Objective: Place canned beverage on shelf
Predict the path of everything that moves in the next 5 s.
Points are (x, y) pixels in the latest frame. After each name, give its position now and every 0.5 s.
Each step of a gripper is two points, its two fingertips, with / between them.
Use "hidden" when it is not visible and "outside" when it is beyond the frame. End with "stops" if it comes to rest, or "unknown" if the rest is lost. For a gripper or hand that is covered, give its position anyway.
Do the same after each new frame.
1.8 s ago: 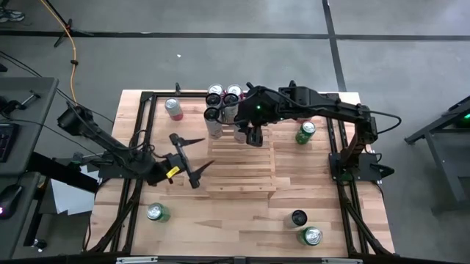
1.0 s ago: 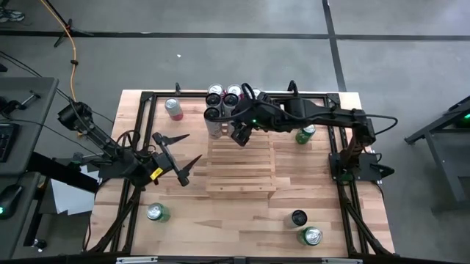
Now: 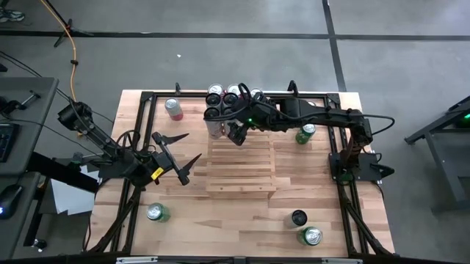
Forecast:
robot's left gripper: (189, 135)/(201, 153) (189, 135)/(201, 154) (189, 135)/(201, 154) (194, 140)/(204, 160) (195, 132)/(199, 151) (186, 132)/(188, 151) (187, 133)/(189, 152) (188, 135)/(190, 155) (189, 150)/(185, 170) (181, 188)/(176, 202) (169, 206)/(166, 223)
robot's right gripper: (229, 123)/(239, 110) (228, 123)/(237, 109) (237, 121)/(245, 106) (265, 126)/(274, 110) (290, 131)/(301, 118) (287, 132)/(297, 121) (282, 126)/(293, 116) (283, 124)/(294, 116) (283, 124)/(294, 116) (282, 126)/(292, 118) (279, 129)/(289, 120)

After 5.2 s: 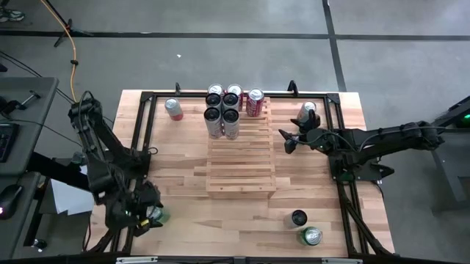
green soda can: (158, 213) (159, 213) (159, 213) (159, 213) (159, 213) (161, 211) (174, 198) (187, 185) (201, 161) (208, 148) (211, 146)
robot's left gripper: (164, 206)/(163, 225) (161, 202)/(163, 221) (160, 204)/(161, 224) (158, 197)/(160, 216) (157, 201)/(160, 220) (157, 201)/(160, 219) (157, 201)/(161, 217) (168, 198)/(167, 215) (197, 147)/(198, 164) (209, 137)/(210, 153) (212, 133)/(213, 149)

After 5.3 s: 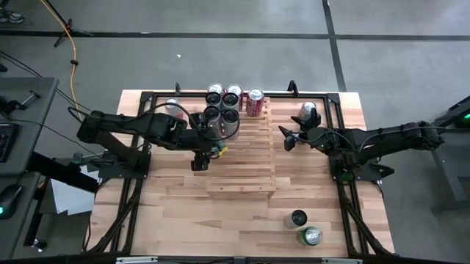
robot's left gripper: (212, 131)/(213, 151) (212, 131)/(213, 152) (214, 126)/(216, 147) (213, 129)/(213, 151) (204, 155)/(204, 168) (207, 163)/(207, 163) (211, 156)/(211, 156) (214, 154)/(214, 154) (216, 147)/(216, 147) (216, 145)/(216, 145) (204, 136)/(204, 136)

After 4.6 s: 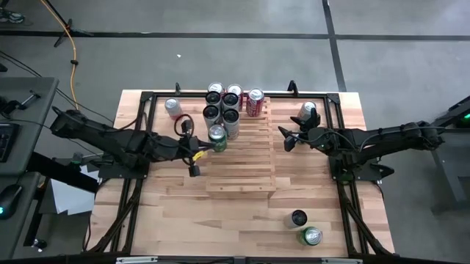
robot's left gripper: (214, 145)/(214, 145) (198, 128)/(198, 128) (196, 115)/(196, 115) (202, 117)/(202, 117) (205, 119)/(205, 119) (209, 123)/(209, 123) (198, 115)/(198, 115) (195, 130)/(195, 130) stops
robot's right gripper: (278, 126)/(289, 118) (278, 126)/(289, 118) (278, 126)/(289, 117) (279, 126)/(289, 117) (279, 126)/(289, 117) (279, 126)/(289, 117) (279, 127)/(290, 118) (279, 127)/(290, 118) (277, 128)/(287, 119) (275, 183)/(274, 165) (292, 228)/(298, 209)

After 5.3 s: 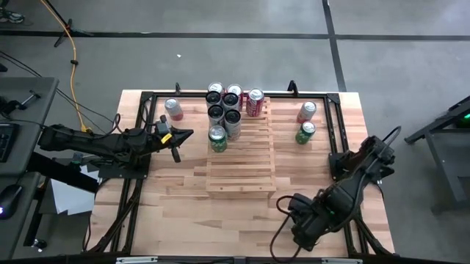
robot's right gripper: (304, 234)/(313, 218) (314, 236)/(326, 223) (309, 244)/(320, 231) (307, 242)/(318, 229) (307, 244)/(319, 232) (309, 241)/(321, 230) (309, 240)/(321, 228) (303, 236)/(315, 223) (304, 236)/(315, 223) (300, 235)/(311, 221) (298, 237)/(311, 220)

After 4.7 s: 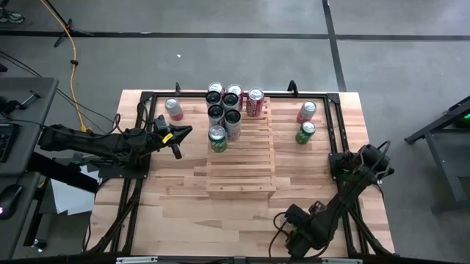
green soda can: hidden hidden hidden hidden hidden (259, 201) (250, 159) (247, 163) (246, 168) stops
robot's left gripper: (192, 127)/(192, 128) (192, 127)/(192, 128) (192, 127)/(192, 128) (192, 128)/(192, 129) (192, 128)/(192, 129) (192, 128)/(192, 129) (192, 129)/(192, 129) (192, 152)/(192, 153) (204, 164)/(204, 164) (234, 169)/(234, 169) (238, 166)/(238, 166)
robot's right gripper: (298, 235)/(311, 219) (298, 238)/(310, 221) (293, 242)/(305, 225) (302, 246)/(310, 233) (280, 262)/(286, 245) (270, 224)/(273, 205) (254, 165)/(261, 149) (253, 168)/(258, 152) (252, 175)/(257, 159) stops

